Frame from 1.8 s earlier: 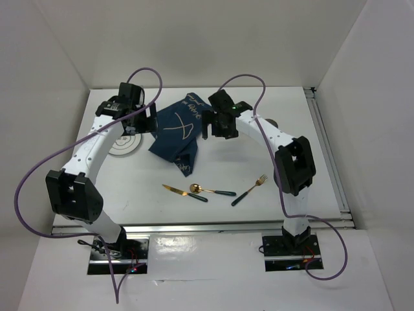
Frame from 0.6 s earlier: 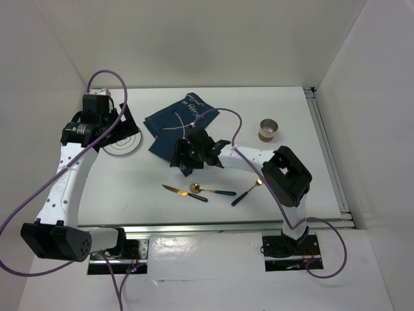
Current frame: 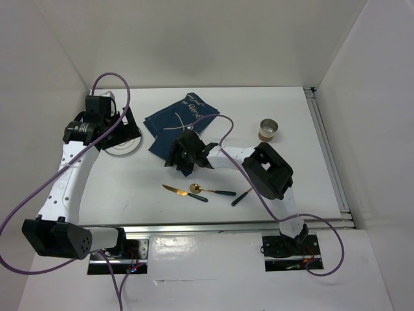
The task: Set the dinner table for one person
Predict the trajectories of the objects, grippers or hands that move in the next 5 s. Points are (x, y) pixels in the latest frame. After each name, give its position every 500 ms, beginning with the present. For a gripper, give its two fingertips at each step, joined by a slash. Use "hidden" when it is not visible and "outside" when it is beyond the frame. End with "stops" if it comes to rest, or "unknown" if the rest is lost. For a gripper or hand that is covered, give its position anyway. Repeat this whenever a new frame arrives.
navy cloth placemat: (180, 130) (179, 128) (179, 128) (179, 127) (177, 130) (185, 139) (194, 142) (196, 136) (193, 115) stops
robot's left gripper: (118, 142)/(139, 134) (120, 143)/(141, 135) (122, 146)/(142, 139) (121, 147)/(142, 140) (123, 147)/(144, 140) (143, 159)/(158, 152) (146, 184)/(163, 176) (157, 169)/(157, 169) (138, 96)/(138, 96) (123, 83)/(123, 83) (131, 69)/(131, 69)
robot's right gripper: (165, 165)/(177, 168) (160, 159)/(170, 162) (161, 158)/(171, 162) (167, 159)/(167, 159) (169, 135)/(169, 135) (225, 118)/(225, 118) (234, 139)/(234, 139) (239, 138)/(239, 138) (249, 104)/(249, 104) (259, 83)/(259, 83) (257, 67)/(257, 67)

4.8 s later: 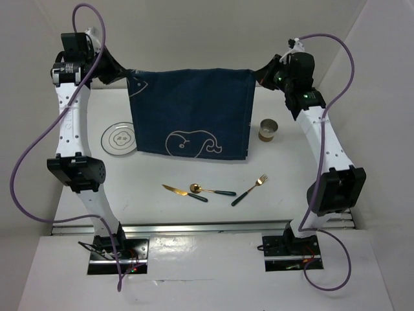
navy cloth placemat: (191, 113) (195, 114) (198, 123) (198, 135) (198, 135) (197, 142) (197, 147) stops
white round plate: (122, 139) (122, 139) (122, 139) (122, 139) (122, 139) (122, 139) (122, 139) (122, 139) (122, 139) (123, 136) (127, 131)
robot's left gripper: (128, 73)/(128, 73) (132, 66)/(132, 66) (133, 141)/(147, 129) (157, 137)/(157, 137) (166, 147)/(166, 147) (164, 162)/(164, 162) (163, 158)/(163, 158) (158, 146)/(158, 146) (105, 158)/(116, 144) (115, 160)/(122, 147) (122, 148)/(122, 148)
robot's right gripper: (255, 73)/(255, 73) (259, 67)/(259, 67) (248, 128)/(260, 133) (232, 134)/(232, 134) (226, 151)/(226, 151) (231, 165)/(231, 165) (229, 171)/(229, 171) (231, 162)/(231, 162) (224, 139)/(237, 141) (225, 143)/(238, 146) (226, 144)/(239, 147)

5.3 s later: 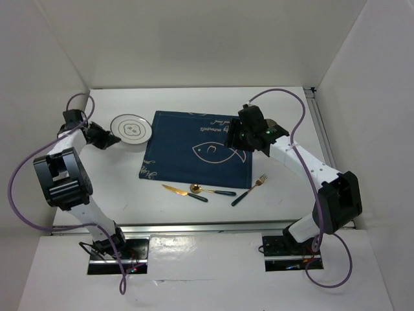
white round plate: (131, 129) (164, 120) (190, 144) (199, 154) stops
metal cup with brown base: (268, 130) (268, 130) hidden hidden (268, 130) (267, 128) (267, 125) (267, 125) (267, 125) (267, 125) (250, 119)
robot's left gripper: (119, 139)/(119, 139) (156, 131)/(156, 131) (181, 155)/(181, 155) (175, 156)/(187, 150) (153, 149)/(162, 145) (154, 166)/(160, 163) (154, 167)/(161, 164) (153, 155)/(160, 152) (150, 151)/(158, 148) stops
robot's right gripper: (226, 144)/(239, 146) (233, 141)/(246, 144) (254, 135)/(266, 140) (252, 142)/(264, 146) (275, 127)/(287, 133) (271, 130)/(280, 134) (272, 126)/(279, 130) (272, 113)/(280, 118) (273, 118)/(280, 122) (274, 123)/(277, 124) (270, 115)/(270, 115)

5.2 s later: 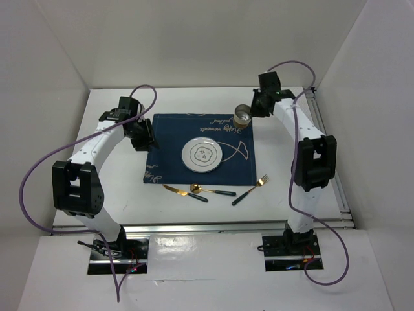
metal cup with brown base: (243, 117) (235, 123) stops
gold knife with green handle: (185, 193) (185, 193) (185, 193) (185, 193) (185, 193) (185, 193) (186, 193) (196, 182) (211, 167) (230, 160) hidden
robot's left gripper: (151, 150)/(159, 147) (150, 148)/(157, 145) (144, 159)/(159, 153) (151, 181)/(164, 177) (140, 167)/(153, 159) (140, 166)/(152, 158) (140, 166)/(152, 158) (135, 167)/(148, 159) (138, 165)/(149, 158) (144, 168)/(155, 162) (144, 168)/(155, 162)
robot's right gripper: (253, 115)/(253, 115) (244, 120)/(244, 120) (240, 114)/(255, 118) (208, 182)/(218, 177) (197, 203)/(203, 197) (194, 202)/(200, 197) (196, 201)/(202, 195) (195, 212)/(195, 211) (216, 181)/(218, 180) (236, 168)/(238, 169) (230, 166)/(239, 168)

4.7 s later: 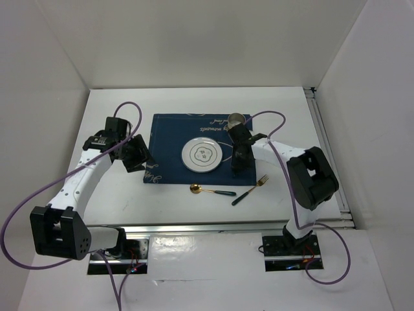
gold spoon with green handle: (213, 190) (213, 190) (213, 190) (208, 196) (213, 178) (224, 162) (229, 157) stops
gold fork with green handle: (250, 190) (250, 190) (250, 190) (250, 190) (250, 190) (250, 190) (250, 190) (250, 190) (250, 190) (251, 189) (255, 183)
robot's right gripper: (235, 169)/(237, 169) (227, 165)/(236, 165) (217, 193)/(225, 187) (218, 198)/(221, 195) (209, 202)/(211, 200) (232, 167)/(235, 167) (228, 163)/(231, 163) (226, 157)/(233, 158) (242, 173)/(256, 178) (238, 200)/(250, 205) (247, 200)/(250, 201)

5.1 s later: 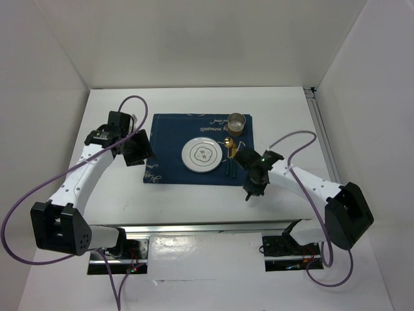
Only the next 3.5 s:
gold fork with green handle: (256, 182) (193, 136) (166, 143) (167, 149) (167, 153) (169, 157) stops
robot's left gripper: (143, 162)/(155, 157) (130, 148)/(143, 141) (123, 147)/(136, 139) (122, 151)/(136, 144) (122, 151)/(136, 144) (122, 151)/(136, 144) (122, 151)/(136, 144) (133, 160)/(147, 154)
robot's right gripper: (250, 192)/(253, 193) (188, 146)/(191, 146) (162, 157)/(165, 157) (163, 159)/(165, 160) (164, 166)/(166, 166) (161, 167)/(165, 167) (157, 162)/(169, 164) (222, 137)/(244, 143)

